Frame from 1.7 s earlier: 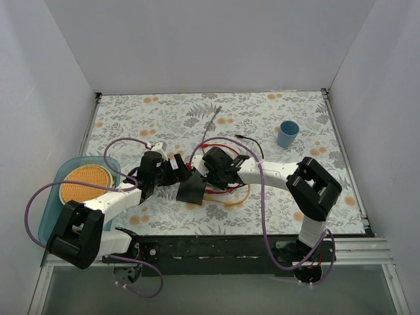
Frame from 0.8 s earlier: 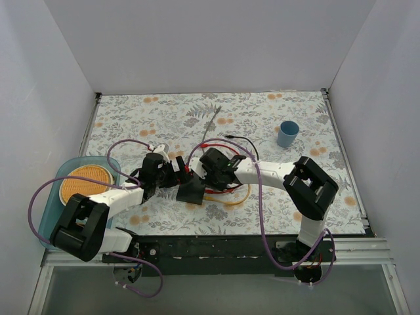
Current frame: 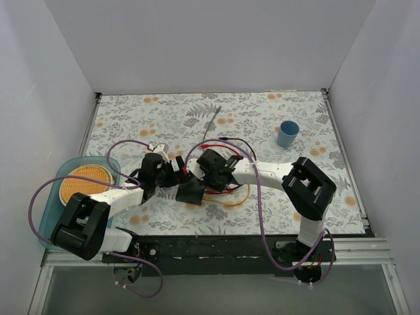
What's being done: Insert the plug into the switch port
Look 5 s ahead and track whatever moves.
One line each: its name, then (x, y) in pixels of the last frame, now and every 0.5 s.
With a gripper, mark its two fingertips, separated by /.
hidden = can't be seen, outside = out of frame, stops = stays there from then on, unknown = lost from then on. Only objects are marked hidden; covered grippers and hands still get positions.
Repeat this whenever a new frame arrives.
gray cable: (205, 142) (205, 142) (205, 142) (205, 142) (205, 143) (206, 145) (207, 148) (209, 151) stops
black cable: (238, 165) (238, 164) (237, 164) (236, 164) (236, 165) (236, 167) (236, 170) stops
red cable: (227, 168) (227, 168) (226, 168) (226, 168) (226, 169) (226, 172) (226, 175) (225, 178) stops
yellow cable: (230, 186) (229, 186) (228, 186) (228, 186) (228, 187) (227, 190) (227, 193) (226, 197) stops
robot's right gripper: (215, 188)/(215, 188) (213, 186)/(213, 186) (213, 187)/(213, 187) (212, 188)/(212, 188) (212, 189)/(212, 189) (209, 192)/(209, 192) stops

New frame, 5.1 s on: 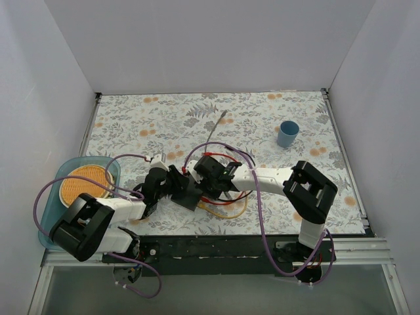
black network switch: (191, 191) (196, 190) (202, 190) (202, 190) (202, 192) (201, 193) (203, 192) stops
gray cable: (211, 153) (213, 153) (215, 153) (215, 151) (214, 149) (213, 147) (214, 147) (214, 147) (212, 148) (203, 152) (194, 156)
black cable: (237, 173) (241, 173) (246, 173) (244, 170) (238, 165) (231, 160) (233, 161) stops
red cable: (226, 179) (231, 179) (237, 178) (234, 175) (229, 170) (223, 166) (225, 165) stops
yellow cable: (227, 197) (232, 196) (237, 195) (236, 191) (234, 184) (231, 177) (234, 177) stops
robot's left gripper: (183, 181)/(189, 180) (188, 180)/(195, 178) (194, 180)/(201, 179) (188, 184)/(199, 181) (186, 197)/(205, 191) (177, 191)/(196, 182) (185, 184)/(204, 177) (177, 177)/(196, 170) (166, 169)/(186, 161) (162, 170)/(182, 162) (163, 172)/(182, 163)
robot's right gripper: (208, 195)/(208, 195) (212, 193)/(212, 193) (219, 193)/(219, 193) (215, 192)/(215, 192) (188, 172)/(195, 161) (193, 146)/(204, 136) (199, 158)/(207, 152) (199, 152)/(207, 147) (202, 157)/(203, 156) (196, 157)/(196, 157) (195, 143)/(195, 143)

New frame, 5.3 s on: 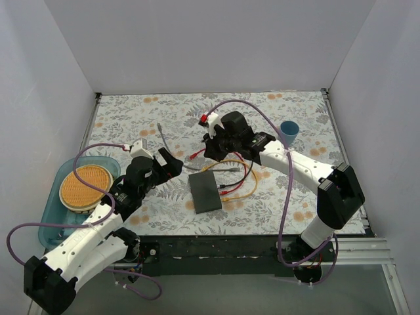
gray cable: (188, 159) (188, 159) (188, 159) (188, 159) (184, 157) (202, 158) (212, 160) (211, 162) (217, 160) (222, 151) (231, 135)
red cable: (226, 166) (226, 166) (226, 166) (226, 166) (226, 166) (231, 166) (235, 166) stops
robot's left gripper: (162, 170)/(181, 161) (157, 173)/(176, 163) (151, 170)/(167, 157) (151, 170)/(167, 157) (150, 169)/(166, 156) (152, 171)/(167, 160) (159, 173)/(173, 162) (161, 175)/(175, 164) (162, 175)/(175, 164) (162, 174)/(176, 164) (178, 166)/(190, 162)
robot's right gripper: (204, 155)/(205, 154) (188, 166)/(195, 157) (176, 162)/(181, 155) (178, 166)/(180, 162) (177, 161)/(177, 161) (193, 164)/(193, 164) (205, 159)/(205, 159) (216, 181)/(222, 174) (219, 178)/(224, 172) (219, 163)/(219, 163) (229, 132)/(229, 132)

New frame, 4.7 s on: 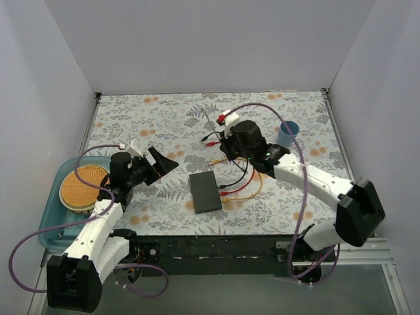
gray cable: (224, 144) (236, 129) (239, 129) (231, 134) (223, 139) (237, 161) (240, 161) (241, 163) (240, 173) (241, 179) (242, 178)
robot's left gripper: (164, 172)/(177, 163) (200, 169)/(212, 169) (234, 171)/(244, 174) (241, 174)/(242, 174) (220, 171)/(222, 172) (218, 191)/(219, 192) (220, 190)/(221, 191) (218, 189)/(219, 191) (212, 185)/(214, 187) (215, 176)/(217, 178) (215, 176)/(216, 177)
robot's right gripper: (222, 147)/(222, 147) (231, 132)/(231, 132) (234, 130)/(234, 130) (240, 131)/(240, 131) (237, 152)/(254, 144) (223, 171)/(231, 154) (218, 184)/(219, 173) (217, 185)/(217, 181) (214, 185)/(214, 182) (217, 192)/(218, 187) (221, 192)/(225, 174)

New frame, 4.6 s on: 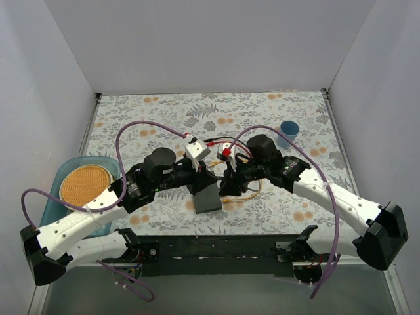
gray cable: (241, 180) (243, 178) (244, 176) (248, 178) (254, 183) (254, 182) (255, 181) (252, 180) (243, 180) (243, 187) (244, 187)
robot's left gripper: (215, 176)/(217, 178) (215, 176)/(216, 178) (217, 177)/(218, 179) (221, 178)/(222, 180) (218, 168)/(226, 179) (217, 155)/(234, 162) (230, 161)/(235, 162) (231, 160)/(233, 160) (215, 169)/(217, 171) (222, 181)/(223, 183) (220, 181)/(220, 183)
robot's right gripper: (218, 194)/(219, 187) (221, 190)/(225, 172) (227, 181)/(228, 167) (225, 180)/(225, 173) (226, 175)/(226, 175) (233, 168)/(233, 168) (235, 166)/(235, 166) (232, 170)/(235, 162) (224, 178)/(228, 165) (221, 186)/(220, 176) (224, 187)/(221, 179)

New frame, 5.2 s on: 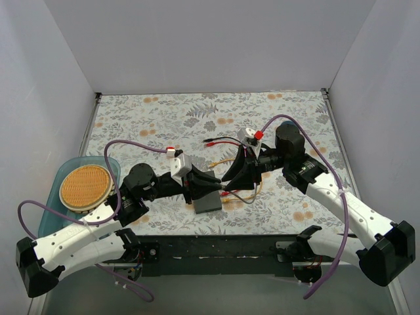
gray cable: (244, 188) (244, 188) (245, 188) (256, 188) (268, 188) (269, 191) (263, 196) stops
black cable: (237, 161) (237, 161) (237, 161) (237, 161) (237, 161) (237, 161) (241, 170) (242, 173) stops
red cable: (236, 166) (236, 166) (236, 166) (236, 166) (236, 166) (236, 166) (236, 175) (236, 178) stops
yellow cable: (241, 179) (241, 179) (241, 179) (241, 179) (241, 179) (241, 179) (238, 190) (236, 193) stops
robot's left gripper: (221, 182)/(222, 184) (222, 181)/(222, 183) (220, 177)/(222, 184) (185, 152)/(208, 156) (175, 174)/(195, 168) (188, 178)/(205, 173) (193, 175)/(209, 169) (189, 173)/(207, 169) (189, 174)/(207, 171) stops
robot's right gripper: (224, 188)/(221, 180) (224, 188)/(222, 184) (223, 185)/(223, 185) (223, 171)/(223, 171) (233, 171)/(233, 171) (230, 180)/(230, 180) (224, 191)/(224, 191) (222, 191)/(222, 191) (226, 190)/(226, 190) (223, 188)/(223, 188) (223, 189)/(223, 189)

